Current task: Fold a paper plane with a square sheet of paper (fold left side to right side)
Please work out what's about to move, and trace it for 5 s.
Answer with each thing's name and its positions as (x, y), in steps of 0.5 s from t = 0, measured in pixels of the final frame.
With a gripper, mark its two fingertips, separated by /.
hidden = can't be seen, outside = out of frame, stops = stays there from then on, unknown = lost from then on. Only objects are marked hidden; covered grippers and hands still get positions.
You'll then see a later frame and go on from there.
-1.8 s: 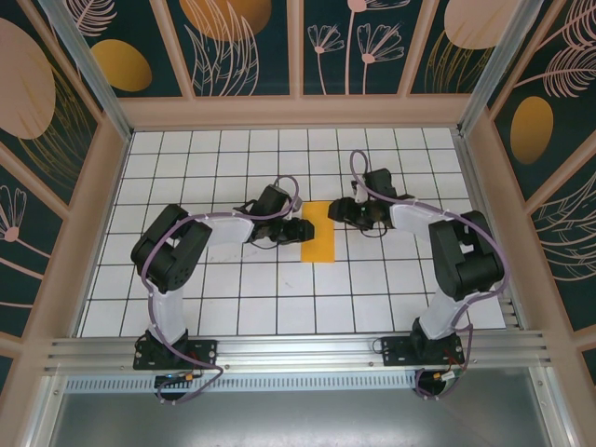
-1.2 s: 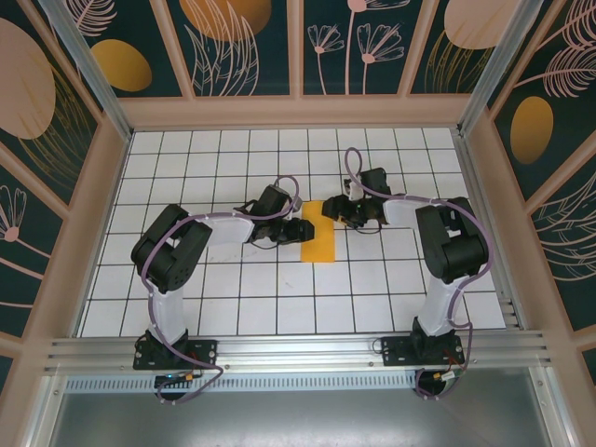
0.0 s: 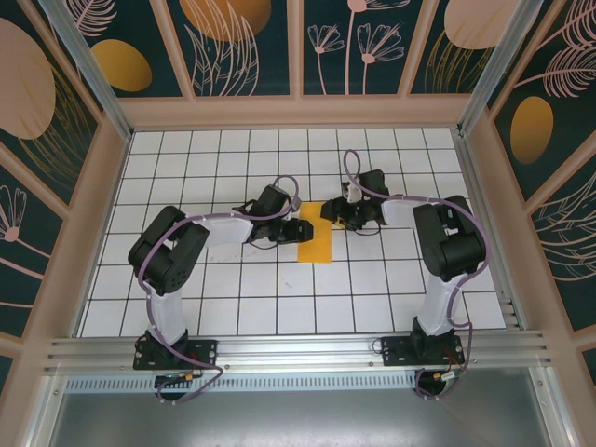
robot's left gripper: (300, 237)/(311, 235) (295, 225)/(310, 228) (312, 250)/(329, 260) (313, 249)/(332, 260) (315, 253)/(323, 258) (318, 254)/(318, 255) (314, 247)/(314, 247) (313, 250)/(313, 250) (314, 247)/(314, 248) (305, 244)/(305, 245) (300, 241)/(301, 241)
robot's right gripper: (320, 215)/(331, 221) (318, 212)/(326, 217) (314, 208)/(322, 213) (312, 208)/(320, 213) (313, 207)/(320, 213) (313, 205)/(321, 211) (330, 185)/(343, 193) (336, 244)/(336, 244) (326, 253)/(327, 253) stops

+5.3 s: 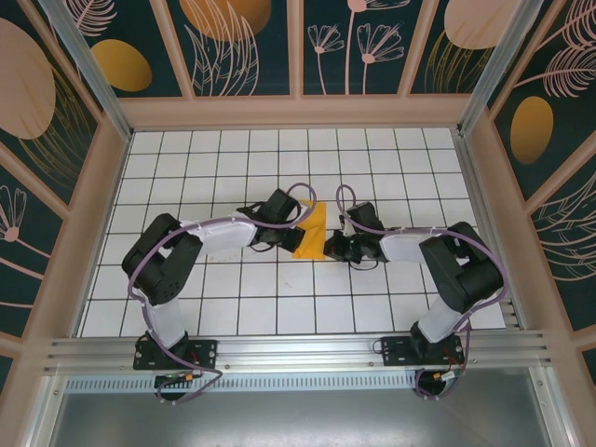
robot's left gripper: (297, 240)/(298, 240) (297, 235)/(297, 236) (295, 237)/(295, 237) (294, 235)/(295, 235) (294, 235)/(294, 235) (294, 236)/(295, 236) (295, 236)/(295, 236) (294, 235)/(295, 236) (294, 235)/(294, 235) (294, 234)/(294, 234) (287, 220)/(296, 223)
robot's right gripper: (324, 252)/(325, 252) (324, 252)/(324, 252) (323, 252)/(324, 252) (323, 252)/(324, 252) (323, 252)/(324, 252) (326, 248)/(326, 249) (313, 223)/(313, 224) (307, 228)/(307, 229) stops

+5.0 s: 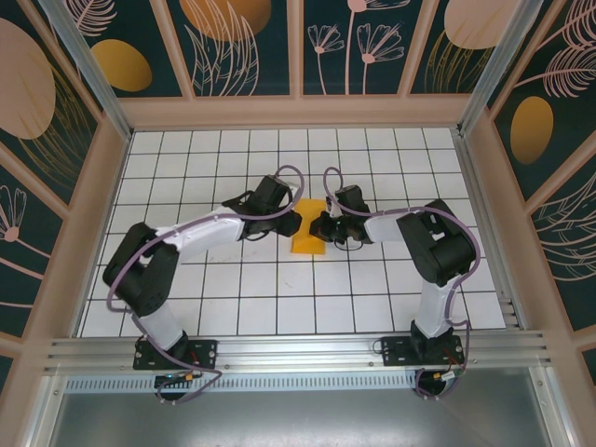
robot's left gripper: (288, 220)/(296, 223) (305, 242)/(313, 245) (302, 247)/(310, 250) (299, 252)/(305, 254) (294, 253)/(300, 255) (288, 254)/(294, 256) (299, 248)/(305, 250) (295, 251)/(299, 252) stops

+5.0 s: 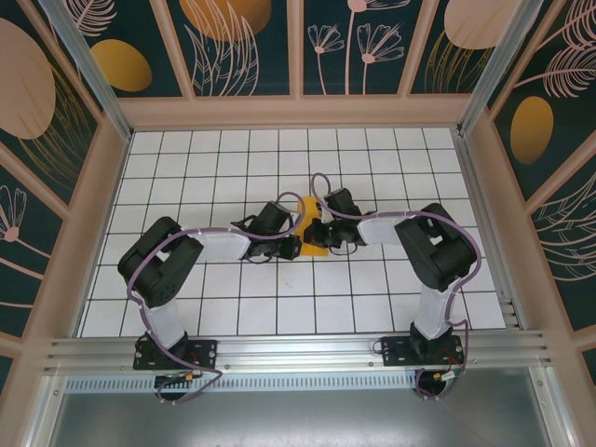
robot's left gripper: (296, 249)/(298, 249) (297, 247)/(298, 248) (297, 247)/(298, 248) (297, 247)/(298, 248) (296, 247)/(299, 248) (308, 231)/(313, 232) (308, 242)/(312, 243) (299, 248)/(303, 249) (284, 247)/(291, 249) (290, 231)/(305, 233) (298, 225)/(298, 226)
robot's right gripper: (305, 239)/(306, 239) (322, 227)/(322, 227) (314, 225)/(314, 225) (321, 226)/(321, 226) (327, 223)/(328, 223) (327, 223)/(328, 223) (327, 223)/(328, 223) (327, 223)/(328, 223) (327, 222)/(328, 223) (335, 206)/(346, 209) (334, 226)/(347, 230)

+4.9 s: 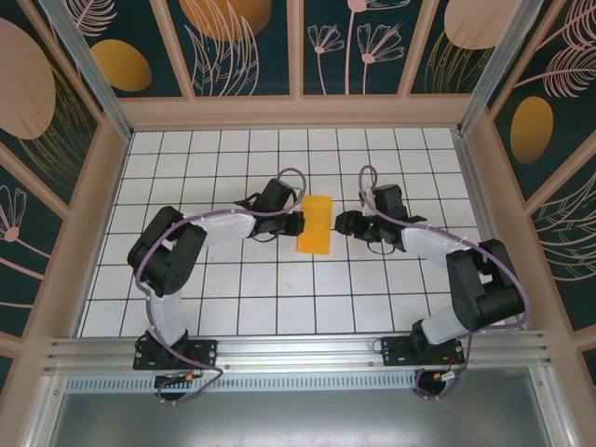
orange paper sheet: (315, 224) (315, 222) (315, 219) (311, 199) (304, 166) (305, 164) (293, 172) (275, 175) (291, 199) (300, 220) (301, 225)
robot's left gripper: (299, 225)/(301, 226) (293, 224)/(294, 224) (290, 224)/(292, 225) (266, 188)/(292, 189) (291, 189)/(304, 191) (296, 194)/(299, 195) (290, 200)/(291, 200) (269, 208)/(270, 208) (282, 224)/(283, 224) (289, 240)/(296, 242) (308, 229)/(329, 236)
robot's right gripper: (336, 225)/(349, 228) (320, 225)/(332, 231) (312, 224)/(313, 225) (329, 189)/(329, 189) (311, 169)/(311, 169) (312, 173)/(312, 172) (324, 175)/(329, 175) (384, 193)/(406, 201) (388, 201)/(414, 211) (387, 206)/(414, 216) (373, 212)/(397, 222)

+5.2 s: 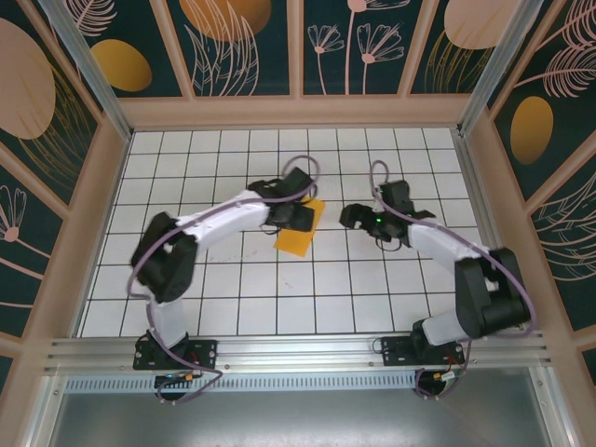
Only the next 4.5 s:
robot's left gripper: (282, 219)/(306, 223) (245, 224)/(272, 221) (234, 220)/(262, 215) (230, 221)/(259, 217) (237, 233)/(265, 227) (248, 239)/(270, 232) (258, 242)/(276, 236) (270, 240)/(285, 233) (275, 238)/(285, 233) (279, 236)/(280, 235)
robot's right gripper: (344, 218)/(369, 227) (308, 204)/(336, 211) (301, 202)/(329, 207) (277, 199)/(305, 200) (287, 195)/(312, 198) (280, 204)/(302, 207) stops

